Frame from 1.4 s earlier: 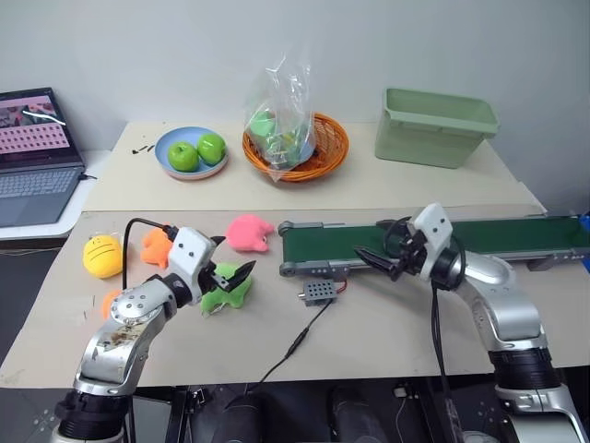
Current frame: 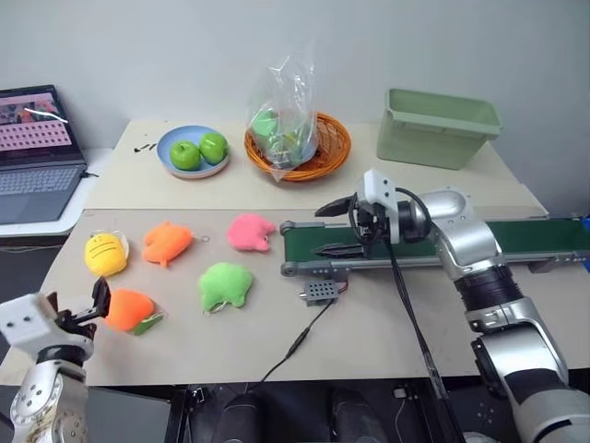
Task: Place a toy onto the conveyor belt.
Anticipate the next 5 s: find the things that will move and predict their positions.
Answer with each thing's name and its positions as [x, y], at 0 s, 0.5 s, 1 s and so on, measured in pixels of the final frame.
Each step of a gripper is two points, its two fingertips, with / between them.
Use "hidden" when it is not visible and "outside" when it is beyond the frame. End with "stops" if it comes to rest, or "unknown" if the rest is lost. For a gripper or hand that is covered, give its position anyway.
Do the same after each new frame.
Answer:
orange carrot plush toy: [130, 311] [130, 311] [130, 311] [130, 310] [128, 282] [185, 188] [247, 186] [301, 198] [317, 221] [336, 237] [383, 238]
left gripper: [54, 293]/[101, 277] [68, 303]/[101, 286] [87, 304]/[105, 291] [107, 303]/[112, 291] [113, 283]/[117, 275] [174, 190]/[187, 187] [249, 184]/[249, 189] [307, 196]/[301, 204] [324, 218]/[317, 225] [329, 226]/[319, 242] [307, 203]/[302, 241]
right gripper: [314, 214]/[312, 251] [317, 211]/[314, 249] [321, 206]/[317, 244] [324, 200]/[318, 239] [327, 195]/[321, 234] [346, 181]/[341, 220] [358, 170]/[352, 211] [366, 172]/[357, 213] [370, 171]/[359, 213] [373, 172]/[361, 215] [378, 185]/[368, 225]

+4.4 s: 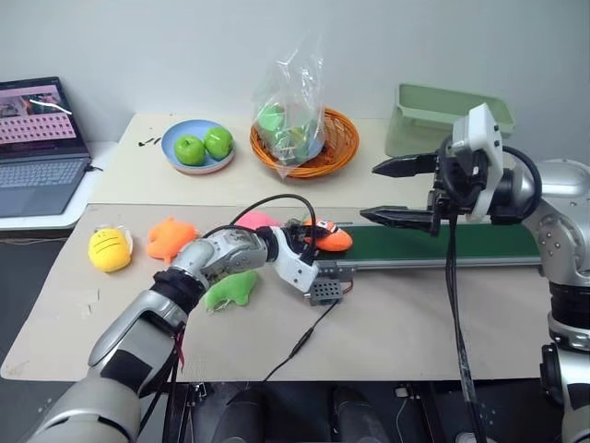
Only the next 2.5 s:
orange carrot plush toy: [326, 236] [374, 239] [419, 234] hidden hidden [553, 231]
left gripper: [332, 231]/[322, 242] [320, 205]/[308, 243] [256, 197]/[280, 232] [246, 207]/[274, 234] [251, 202]/[281, 227] [266, 193]/[295, 219]
right gripper: [372, 170]/[360, 212] [378, 183]/[368, 223] [378, 196]/[370, 234] [371, 201]/[358, 235] [369, 196]/[354, 228] [372, 181]/[356, 212]

